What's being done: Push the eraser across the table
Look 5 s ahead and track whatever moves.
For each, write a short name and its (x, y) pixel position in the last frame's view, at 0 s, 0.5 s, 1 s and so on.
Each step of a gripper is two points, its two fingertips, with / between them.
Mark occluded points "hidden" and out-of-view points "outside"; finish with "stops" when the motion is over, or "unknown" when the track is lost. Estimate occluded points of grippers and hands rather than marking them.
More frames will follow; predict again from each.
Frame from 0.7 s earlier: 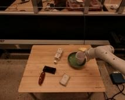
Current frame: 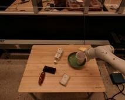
robot's right gripper: (85, 59)/(78, 50) (85, 59)/(78, 50) (85, 59)/(78, 50) (85, 59)/(78, 50) (84, 55)/(74, 46) (80, 54)/(67, 47) (65, 64)/(57, 61) (60, 67)/(59, 67) (59, 66)/(59, 66) (59, 68)/(58, 68) (55, 71)/(55, 70)

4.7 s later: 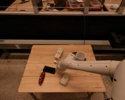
black rectangular eraser: (50, 70) (49, 70) (48, 69) (47, 69) (45, 68) (43, 67) (41, 67) (39, 66) (36, 65) (33, 65) (31, 65)
robot's right gripper: (57, 69)/(56, 69) (55, 71)/(54, 71) (54, 71)/(54, 71) (53, 70)/(53, 69) (52, 67)/(51, 67) (50, 67)/(49, 66) (48, 67)/(47, 67) (45, 66)/(45, 66) (42, 65)/(42, 65) (39, 66)/(38, 66) (36, 66)/(35, 66)

